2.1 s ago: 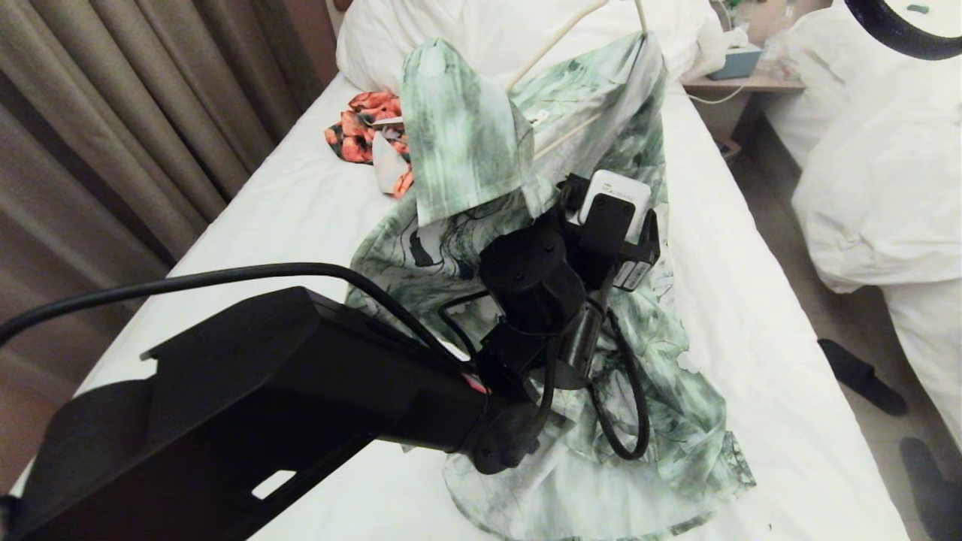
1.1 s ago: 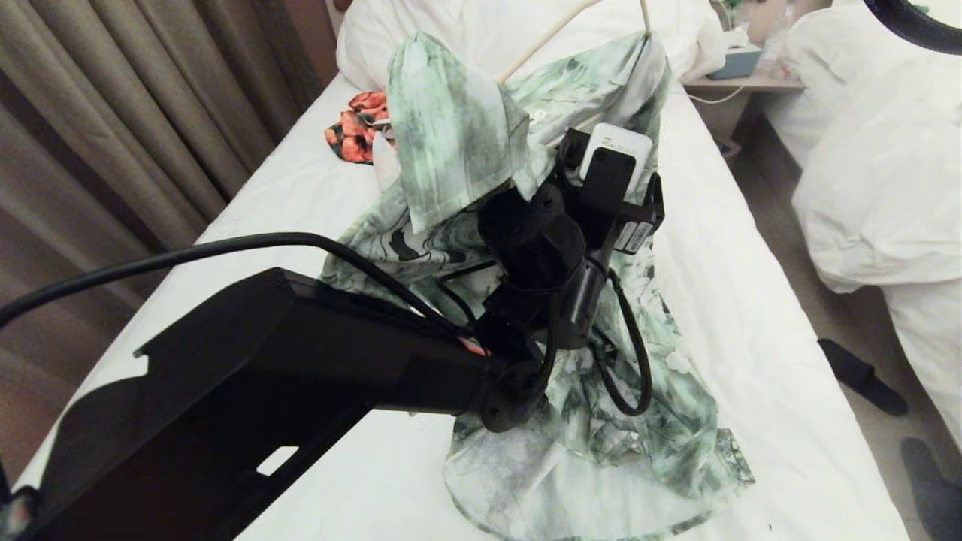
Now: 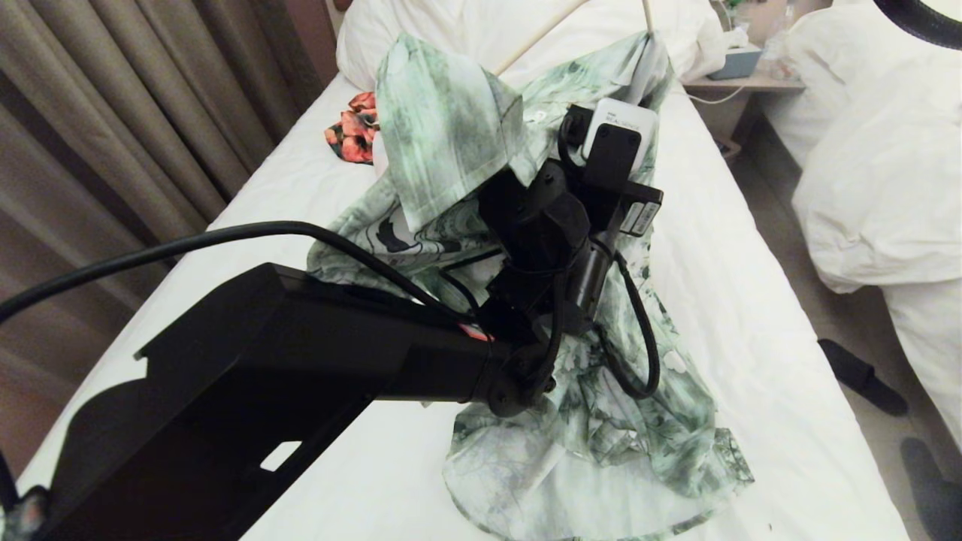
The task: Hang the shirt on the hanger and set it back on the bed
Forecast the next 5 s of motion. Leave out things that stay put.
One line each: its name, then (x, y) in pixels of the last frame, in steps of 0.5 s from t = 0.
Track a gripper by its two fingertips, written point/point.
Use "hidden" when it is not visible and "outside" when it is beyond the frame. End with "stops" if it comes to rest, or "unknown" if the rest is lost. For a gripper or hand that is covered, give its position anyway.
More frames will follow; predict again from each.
green patterned shirt: (540, 290) (533, 284) (524, 271) (526, 270) (532, 272) (540, 274) (550, 277) (560, 280) (568, 285) (576, 290) (593, 280)
thin cream wire hanger: (565, 63) (557, 51) (542, 29) (548, 30) (558, 37) (575, 44) (593, 52) (609, 60) (623, 68) (636, 72) (663, 65)
robot's left gripper: (619, 144)/(621, 144) (606, 126)/(608, 127) (577, 102)/(579, 102) (578, 100)/(581, 100) (582, 99)/(585, 100) (601, 101)/(604, 102) (620, 114)/(623, 114) (679, 187)/(682, 188) (702, 223)/(705, 224) (614, 264)/(618, 265) (405, 226)/(408, 227)

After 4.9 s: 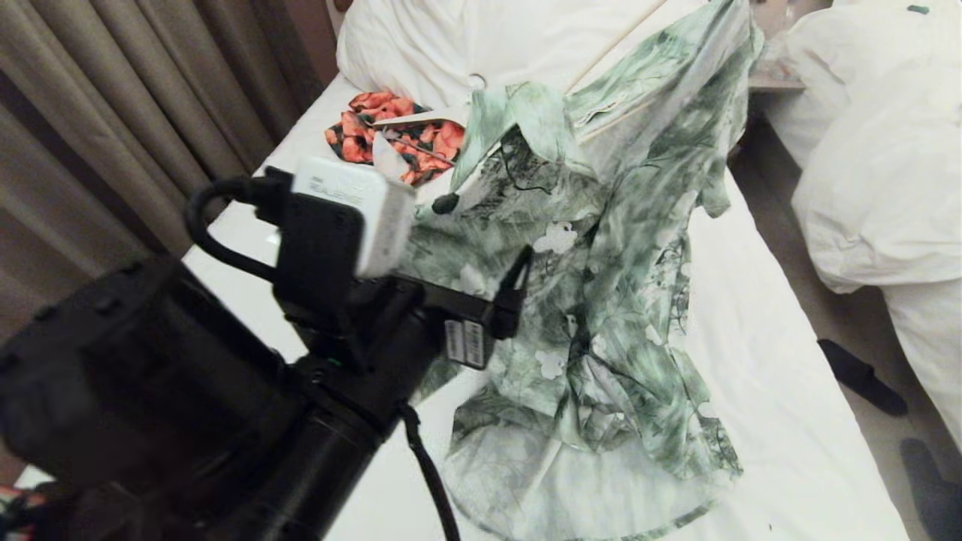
green patterned shirt: (592, 286) (606, 275) (631, 275) (616, 278) (642, 270) (654, 265) (682, 244) (681, 237) (682, 234) (683, 231) (675, 228)
thin cream wire hanger: (651, 69) (682, 56) (696, 45) (692, 50) (719, 38) (743, 26) (771, 16) (767, 15) (771, 12) (775, 9) (780, 6)
robot's left gripper: (466, 238)/(469, 239) (275, 230)/(278, 231) (82, 246)/(87, 247) outside outside outside outside outside outside outside outside

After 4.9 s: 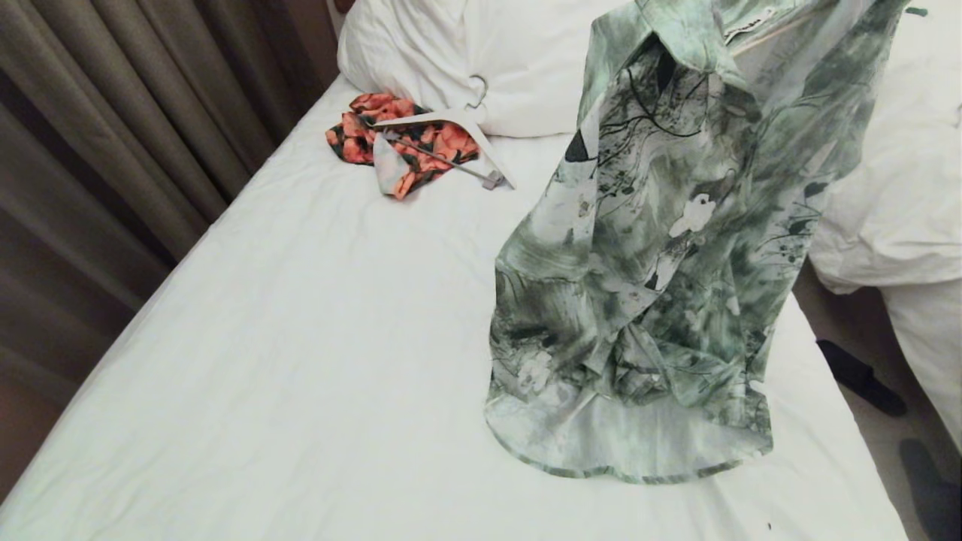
green patterned shirt: (676, 227) (668, 235) (649, 274) (656, 274) (670, 279) (676, 286) (673, 287) (669, 288) stops
thin cream wire hanger: (782, 4) (770, 18) (732, 81) (736, 85) (760, 94) (772, 102) (764, 105) (754, 106) stops
robot's left gripper: outside outside (98, 527)/(100, 529) (256, 375)/(257, 376) (426, 314)/(427, 316) (510, 328)/(512, 330) (568, 297)/(570, 299) (586, 287)/(588, 288) (585, 282)/(587, 283) (582, 268)/(584, 269) (583, 260)/(585, 261)

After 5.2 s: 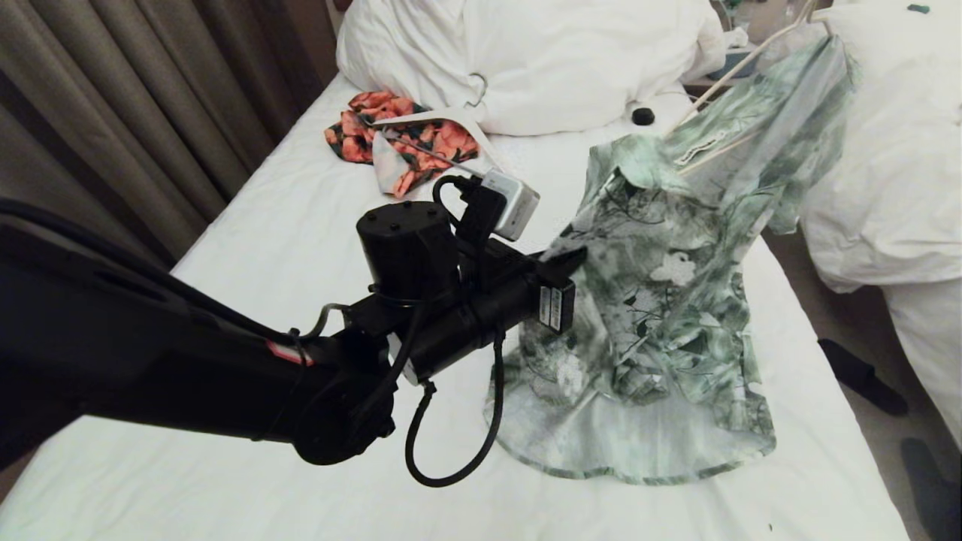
green patterned shirt: (664, 283) (654, 282) (643, 281) (650, 289) (672, 294) (679, 298) (659, 328) (635, 357) (625, 358) (618, 359) (610, 358)
thin cream wire hanger: (750, 99) (736, 102) (721, 105) (719, 116) (708, 120) (666, 136) (618, 129) (613, 107) (712, 118) (820, 163) (838, 166)
robot's left gripper: (584, 254)/(586, 255) (576, 246)/(578, 246) (499, 290)/(501, 291) (506, 367)/(508, 369) (570, 438)/(572, 440) (628, 394)/(630, 395) (629, 341)/(631, 343) (576, 313)/(578, 314) (538, 309)/(540, 309) (512, 306)/(514, 307) (491, 312)/(493, 313)

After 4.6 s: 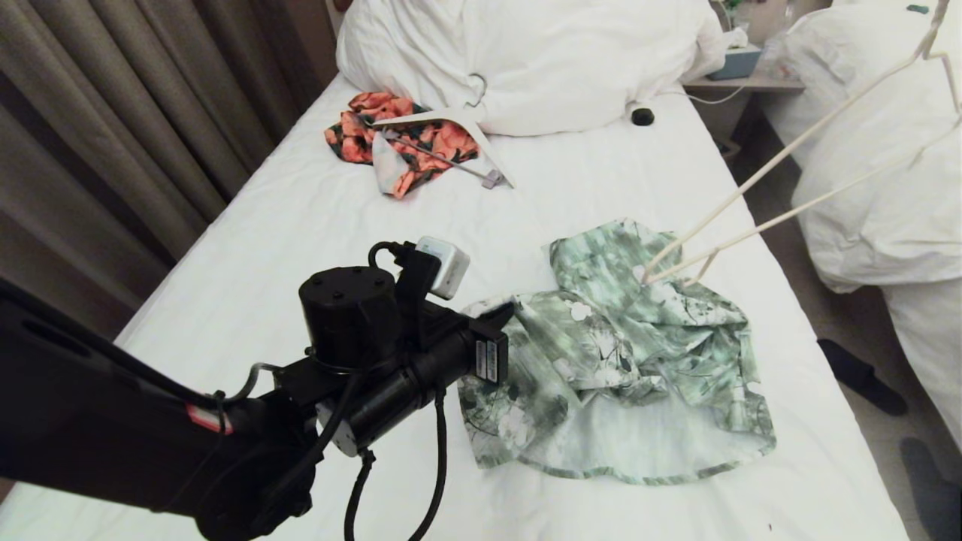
green patterned shirt: (618, 359) (609, 358) (603, 361) (600, 367) stops
thin cream wire hanger: (834, 162) (839, 166) (833, 188) (827, 220) (815, 227) (793, 217) (738, 223) (688, 242) (654, 279) (640, 313) (634, 320)
robot's left gripper: (509, 310)/(511, 311) (484, 313)/(485, 314) (471, 343)/(473, 344) (477, 377)/(479, 378) (439, 387)/(441, 389) (285, 380)/(287, 382) (92, 423)/(134, 443) (8, 437)/(10, 437) outside outside outside
robot's right gripper: outside outside outside outside (852, 6)/(857, 8) outside (733, 54)/(736, 56) (686, 71)/(689, 73) (628, 154)/(631, 156) (594, 214)/(597, 215) (572, 219)/(611, 230)

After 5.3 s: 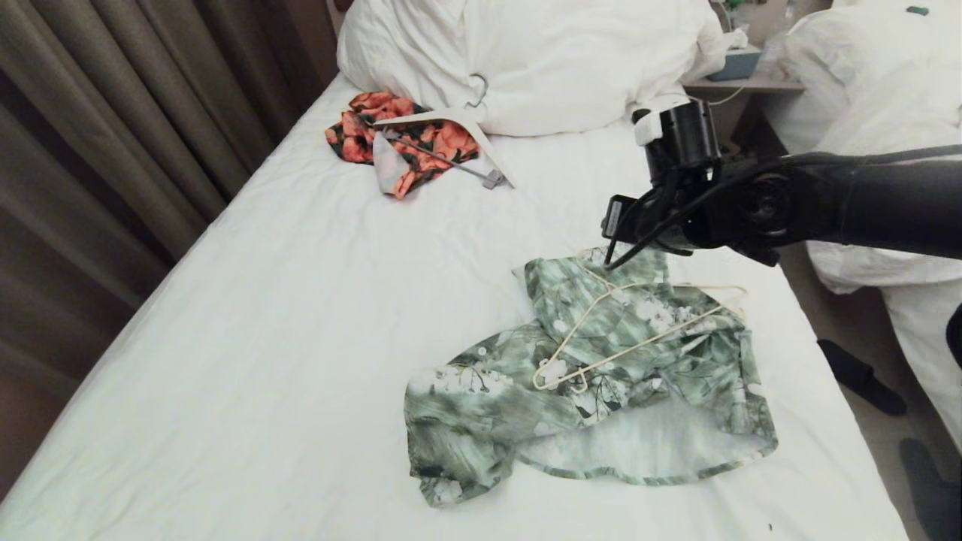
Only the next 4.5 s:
robot's right gripper: (588, 226)/(632, 237) (678, 217)/(679, 217) (856, 199)/(858, 200) outside outside outside outside stops

